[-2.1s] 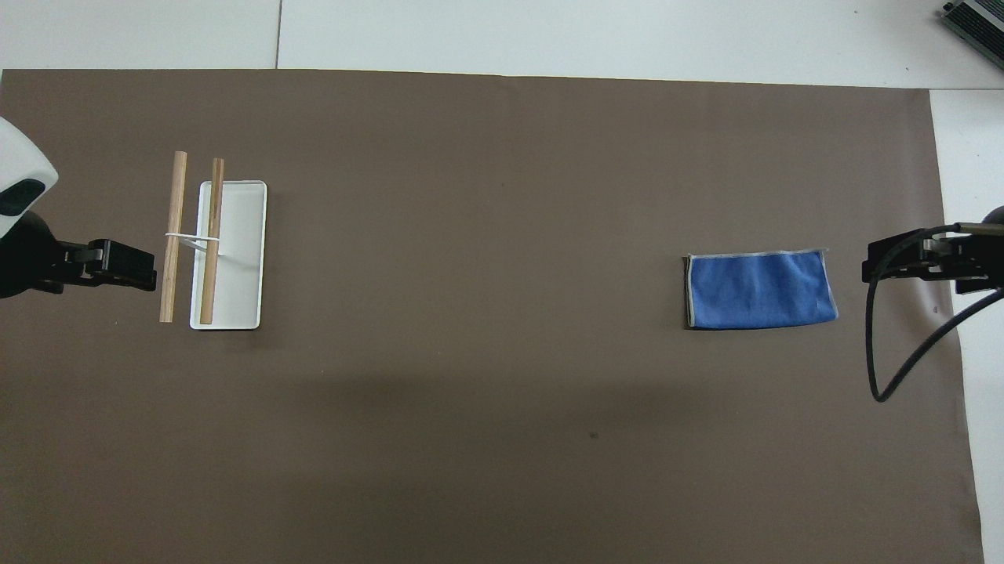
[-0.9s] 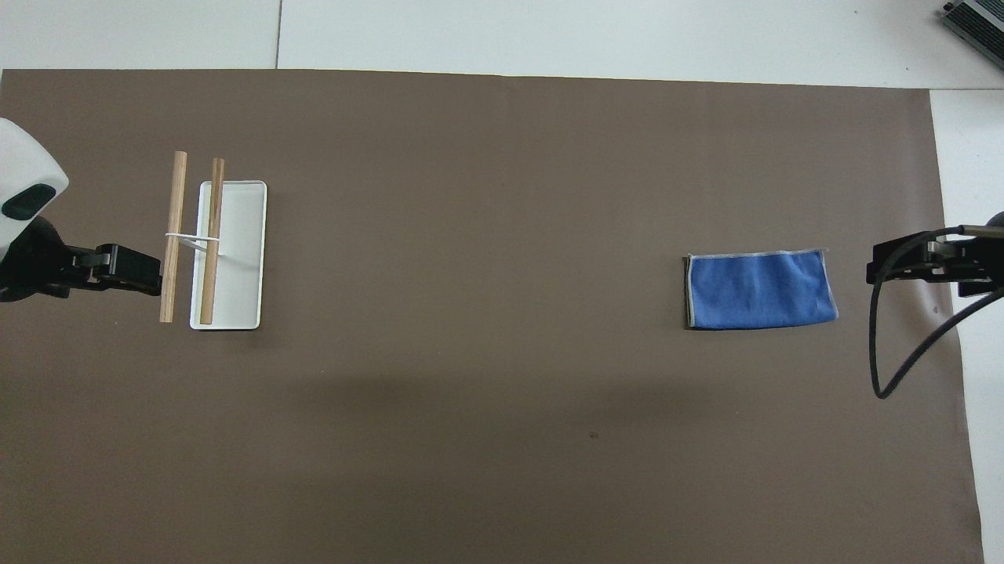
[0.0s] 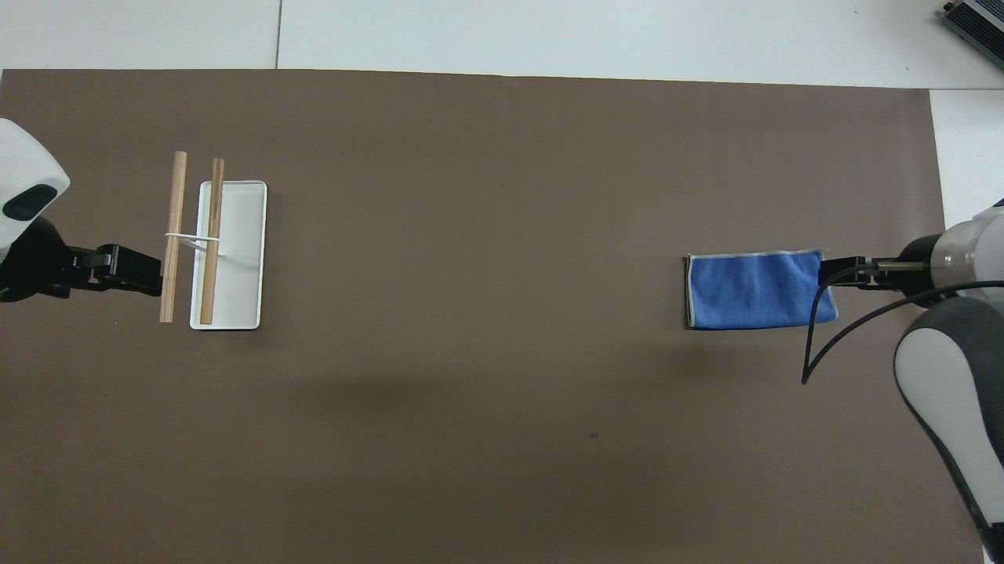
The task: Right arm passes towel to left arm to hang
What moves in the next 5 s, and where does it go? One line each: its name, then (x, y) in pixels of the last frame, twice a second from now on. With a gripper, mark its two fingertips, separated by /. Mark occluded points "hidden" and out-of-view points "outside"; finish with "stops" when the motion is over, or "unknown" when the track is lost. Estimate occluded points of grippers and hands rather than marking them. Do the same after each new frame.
blue towel: (761, 290) (761, 290) (761, 290) (761, 290) (761, 290) (761, 289) (753, 285) (692, 274) (604, 271) (551, 272) (518, 279)
robot's left gripper: (153, 285)/(67, 287) (155, 285)/(68, 287) (155, 285)/(69, 287) (155, 285)/(69, 288) (155, 286)/(69, 288) (156, 288)/(70, 290) (157, 290)/(71, 292) (157, 290)/(71, 292) (170, 270)/(89, 281) (264, 233)/(203, 276) (352, 267)/(311, 326)
robot's right gripper: (893, 282)/(823, 277) (849, 278)/(788, 281) (814, 267)/(758, 272) (780, 273)/(727, 282) (769, 289)/(718, 297) (758, 290)/(725, 295) (738, 288)/(736, 289) (693, 273)/(691, 273) (605, 275)/(602, 274) (554, 277)/(551, 276) (525, 288)/(522, 287)

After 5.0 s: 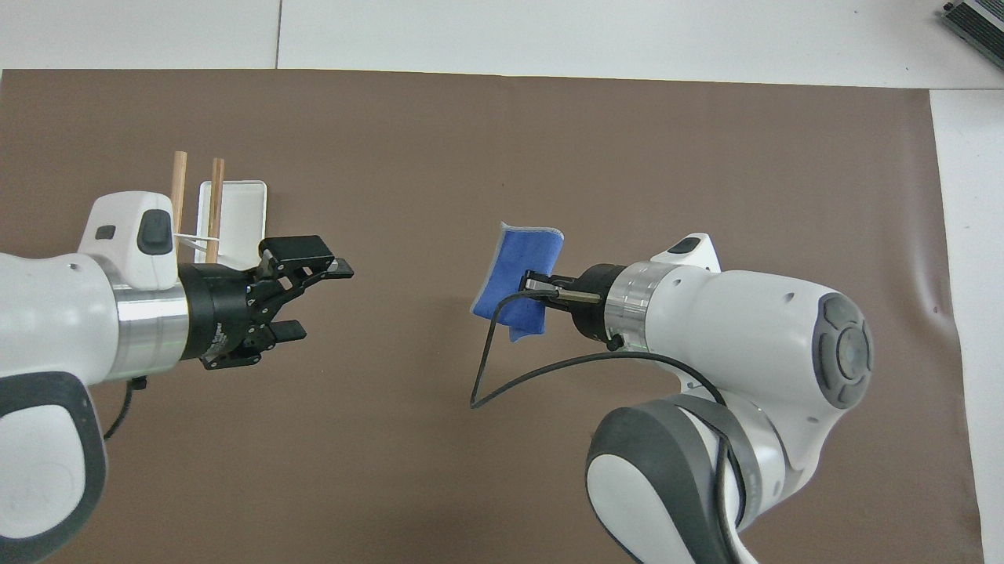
blue towel: (519, 279) (497, 288) (485, 293) (485, 293) (485, 292) (487, 293) (494, 291) (496, 293) (478, 306) (401, 275) (290, 237)
robot's left gripper: (344, 267)/(301, 324) (415, 282)/(381, 341) (448, 259)/(428, 320) (458, 255)/(447, 319) (463, 255)/(456, 321) (468, 271)/(464, 310) (467, 289)/(467, 291) (468, 289)/(468, 290) (463, 285)/(462, 286) (375, 237)/(374, 239) (265, 205)/(265, 207)
robot's right gripper: (527, 286)/(524, 286) (503, 294)/(500, 293) (493, 300)/(491, 299) (493, 299)/(490, 298) (493, 299)/(490, 298) (493, 298)/(490, 298) (496, 296)/(493, 295) (502, 295)/(495, 292) (567, 293)/(522, 273) (638, 305)/(577, 292) (719, 304)/(649, 293)

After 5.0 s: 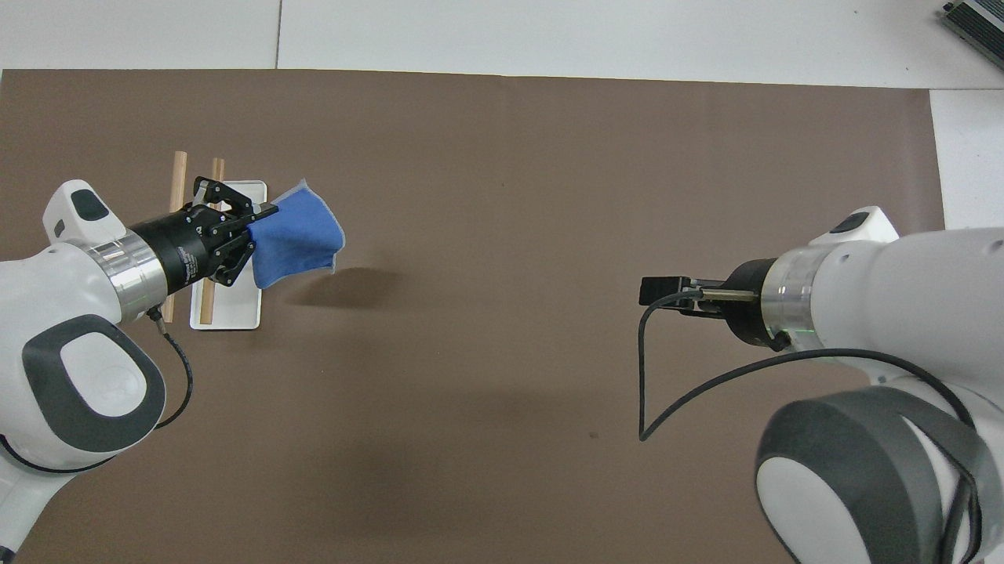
blue towel: (295, 237) (234, 238) (206, 248) (193, 252) (193, 261) (195, 268) (200, 272) stops
robot's left gripper: (272, 207)/(273, 208) (189, 198)/(189, 200) (146, 217)/(147, 219) (111, 231)/(112, 232) (125, 266)/(126, 268) (126, 285)/(127, 286) (139, 294)/(140, 295) (132, 278)/(146, 315) (106, 271)/(124, 311) (60, 227)/(85, 270) (46, 191)/(61, 240)
robot's right gripper: (713, 307)/(644, 296) (790, 273)/(712, 262) (832, 263)/(749, 251) (841, 258)/(758, 245) (866, 265)/(781, 254) (869, 273)/(784, 263) (893, 274)/(810, 268) (895, 274)/(811, 267) (925, 274)/(841, 263) stops

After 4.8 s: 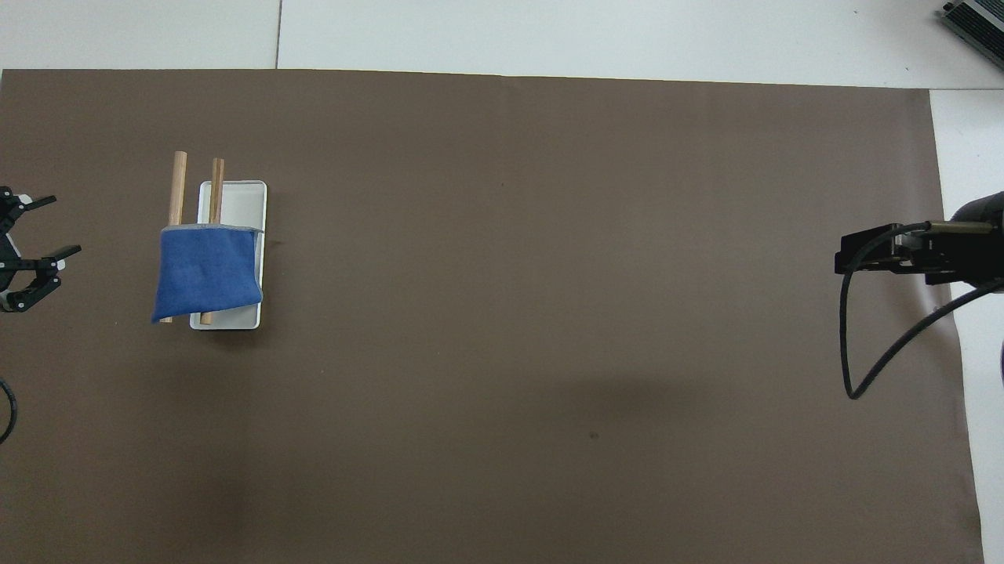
robot's left gripper: (44, 199)/(69, 245) (37, 195)/(33, 247) (124, 255)/(67, 281) (103, 282)/(39, 287) (125, 288)/(41, 291) (168, 295)/(85, 292) (173, 295)/(90, 292) (175, 294)/(92, 293) (177, 295)/(95, 293) (125, 289)/(42, 297) (107, 289)/(24, 299)

